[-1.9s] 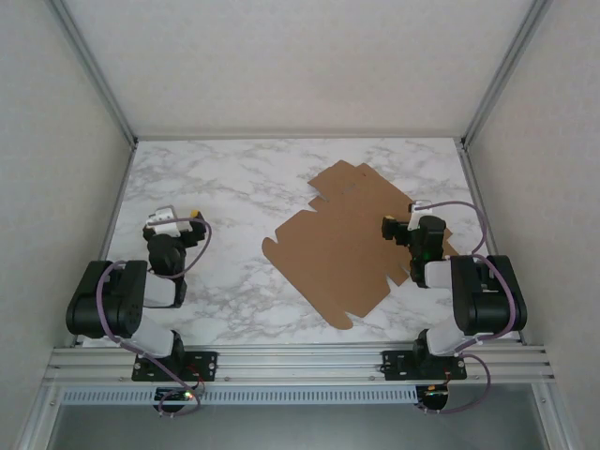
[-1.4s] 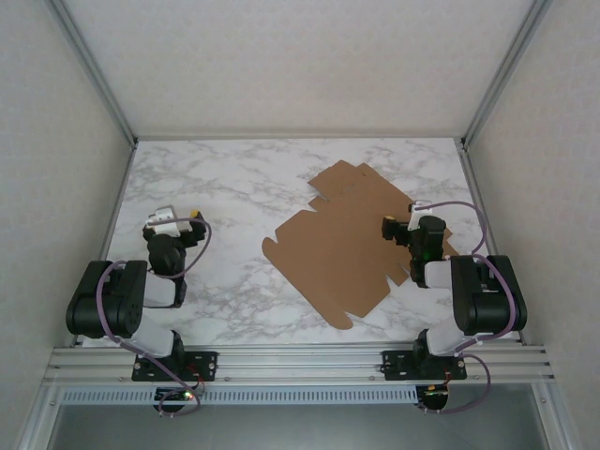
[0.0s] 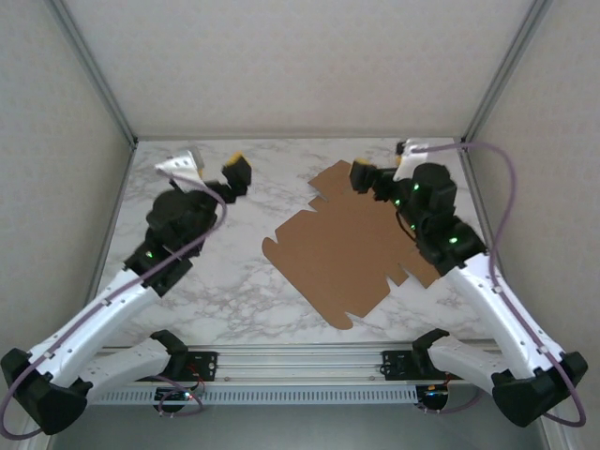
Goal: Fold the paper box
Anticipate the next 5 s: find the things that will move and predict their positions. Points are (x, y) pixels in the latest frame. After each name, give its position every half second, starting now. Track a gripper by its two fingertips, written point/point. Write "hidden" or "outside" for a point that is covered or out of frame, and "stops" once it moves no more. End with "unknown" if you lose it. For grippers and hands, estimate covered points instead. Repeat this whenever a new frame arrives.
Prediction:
brown cardboard box blank: (354, 242) (354, 242) (343, 243) (309, 235) (275, 228) (276, 227) (276, 227) (272, 229) (267, 231) (268, 226) (271, 215)
robot's left gripper: (201, 159)/(238, 153) (221, 223)/(251, 212) (231, 230)/(259, 219) (237, 237)/(262, 224) (234, 251)/(257, 236) (231, 258)/(254, 242) (229, 251)/(255, 237) (221, 250)/(249, 238) (213, 250)/(241, 240) (231, 223)/(264, 221) (292, 246)/(317, 273)
robot's right gripper: (358, 161)/(395, 160) (356, 216)/(385, 222) (340, 255)/(366, 261) (262, 234)/(285, 245) (333, 203)/(359, 214) (339, 233)/(363, 242) (339, 244)/(359, 255) (343, 258)/(352, 265) (340, 268)/(341, 269) (341, 261)/(341, 261) (343, 248)/(343, 248)

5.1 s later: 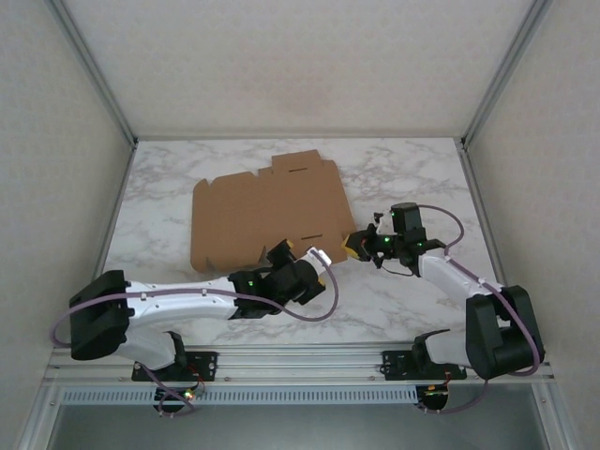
brown cardboard box blank: (272, 213) (272, 209) (279, 206) (301, 217) (323, 228) (345, 238) (341, 238) (331, 244) (334, 247) (331, 238) (326, 231)
robot's left gripper: (292, 246)/(316, 274) (299, 245)/(307, 256) (307, 237)/(308, 238) (320, 165)/(320, 165) (266, 188)/(267, 188) (260, 234)/(266, 226) (225, 224)/(240, 212) (239, 178)/(260, 172) (267, 175)/(286, 172) (269, 190)/(286, 186) (257, 211)/(273, 203)
robot's right gripper: (342, 246)/(343, 246) (342, 245)/(342, 246) (343, 218)/(358, 237) (408, 177)/(432, 193) (390, 196)/(417, 210) (360, 221)/(386, 231) (331, 253)/(346, 255) (319, 265)/(325, 265) (354, 266)/(357, 266) (376, 266)/(376, 266) (373, 245)/(376, 245)

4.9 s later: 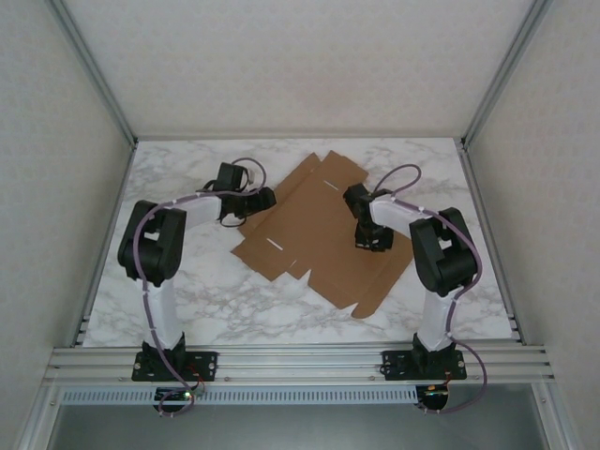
brown cardboard box blank: (327, 232) (319, 228) (312, 226) (313, 226) (314, 226) (314, 226) (314, 226) (314, 226) (308, 214) (307, 205) (315, 206)
robot's left gripper: (257, 208)/(274, 201) (253, 223)/(271, 215) (241, 201)/(263, 197) (240, 217)/(261, 212) (268, 235)/(286, 230) (233, 181)/(254, 175) (251, 191)/(267, 190) (257, 199)/(262, 199) (258, 196)/(258, 196) (252, 178)/(252, 178) (260, 174)/(261, 174)
robot's right gripper: (375, 248)/(377, 249) (359, 233)/(364, 233) (340, 234)/(350, 234) (337, 228)/(342, 230) (337, 225)/(345, 227) (344, 244)/(344, 244) (346, 248)/(346, 248) (345, 248)/(346, 248) (341, 245)/(346, 245) (329, 223)/(334, 225) (330, 212)/(330, 212)

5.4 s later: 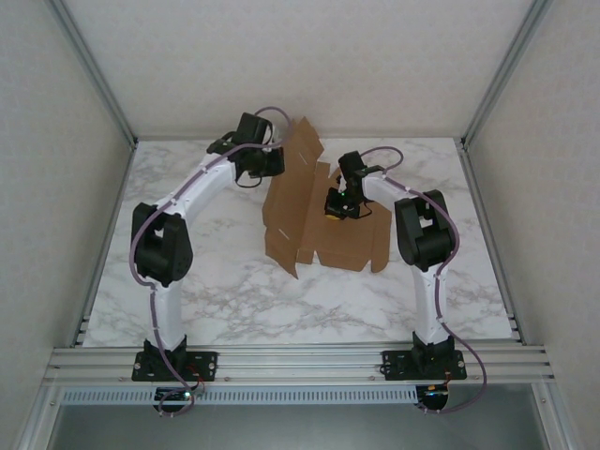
brown cardboard box blank: (322, 206) (327, 207) (332, 208) (330, 205) (319, 197) (314, 200) (308, 203) (303, 202) (303, 203) (295, 213) (292, 216)
robot's left gripper: (281, 167)/(282, 167) (325, 172)/(325, 172) (334, 178)/(334, 178) (312, 167)/(312, 166) (273, 164)/(273, 164) (268, 170)/(268, 170) (286, 165)/(287, 165) (283, 164)/(283, 165) (282, 163)/(282, 163) (288, 175)/(289, 176) (292, 182)/(292, 182)
robot's right gripper: (328, 216)/(328, 216) (327, 217)/(327, 217) (328, 219)/(328, 219) (347, 219)/(349, 220) (354, 230)/(354, 230) (351, 232)/(351, 232) (304, 241)/(304, 241) (348, 212)/(348, 212) (348, 221)/(348, 221) (324, 251)/(324, 251) (362, 209)/(370, 220)

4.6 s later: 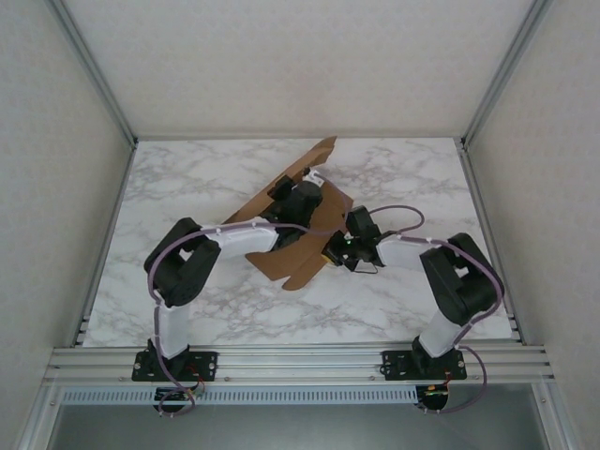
brown cardboard box blank: (293, 216) (292, 217) (291, 217) (292, 217) (291, 216) (286, 214) (282, 211) (279, 208) (277, 204) (275, 201) (276, 199)
robot's left gripper: (286, 178)/(286, 178) (294, 185)/(294, 185) (296, 177)/(296, 177) (300, 175)/(301, 176) (293, 169)/(305, 185) (240, 148)/(255, 143) (243, 189)/(249, 171) (241, 185)/(242, 169) (241, 173)/(241, 165) (241, 160)/(241, 159) (241, 156)/(241, 155)
robot's right gripper: (324, 254)/(324, 254) (361, 200)/(371, 214) (336, 169)/(343, 185) (331, 169)/(334, 175) (333, 166)/(333, 166) (329, 168)/(329, 168) (316, 174)/(316, 174) (315, 171)/(315, 171) (313, 170)/(313, 170) (317, 170)/(326, 188) (309, 215)/(309, 215)

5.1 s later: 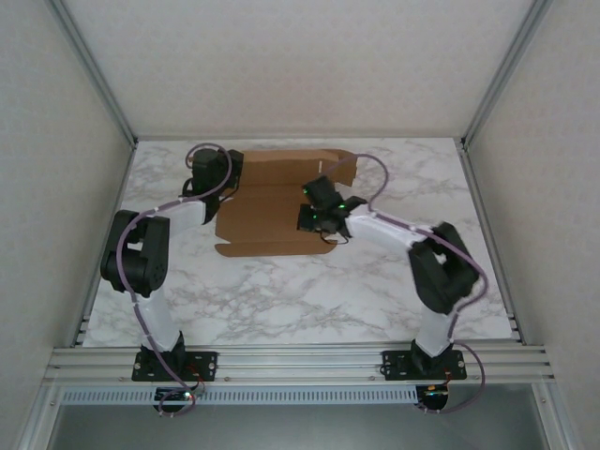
brown cardboard box blank: (277, 199) (278, 204) (279, 238) stops
robot's left gripper: (241, 155)/(241, 155) (241, 157)/(241, 156) (244, 183)/(244, 182) (243, 193)/(244, 192) stops
robot's right gripper: (307, 221)/(307, 221) (312, 242)/(312, 242) (311, 283)/(311, 283) (297, 268)/(315, 264) (322, 203)/(337, 207) (319, 211)/(335, 216) (317, 207)/(338, 212) (317, 203)/(335, 209) (314, 201)/(329, 207) (311, 193)/(320, 202) (309, 190)/(318, 201)

